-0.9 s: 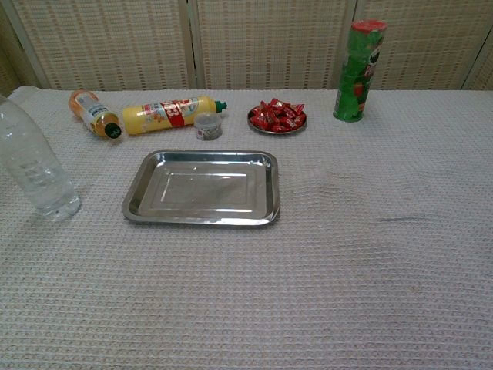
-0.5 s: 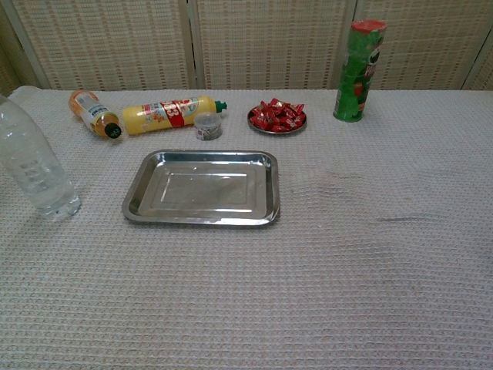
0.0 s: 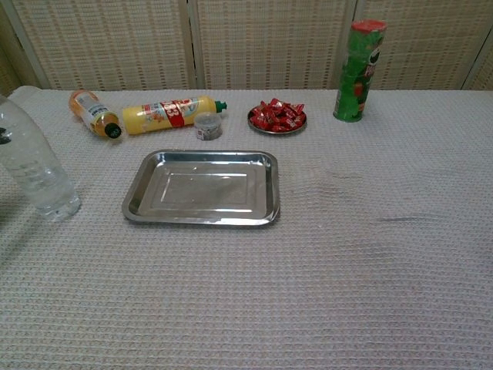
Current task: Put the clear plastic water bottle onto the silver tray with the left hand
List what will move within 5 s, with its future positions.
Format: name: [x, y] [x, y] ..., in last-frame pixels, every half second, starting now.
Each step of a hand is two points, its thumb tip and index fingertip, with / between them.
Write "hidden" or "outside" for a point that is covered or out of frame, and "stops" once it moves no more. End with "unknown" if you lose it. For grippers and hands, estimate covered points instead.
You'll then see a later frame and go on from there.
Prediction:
clear plastic water bottle: [29, 158] [38, 150] [43, 147] [25, 130] hidden [37, 112] [9, 48] [15, 104] [51, 122] [84, 103] [142, 126]
left robot hand: [0, 197]/[8, 132] [32, 186]/[37, 129] [51, 179]/[55, 132] [51, 177]/[55, 139] outside [44, 137]/[48, 90] [0, 65]/[15, 15] [17, 118]/[31, 76] [61, 152]/[70, 113] [96, 136]/[99, 92] [149, 157]/[154, 111]

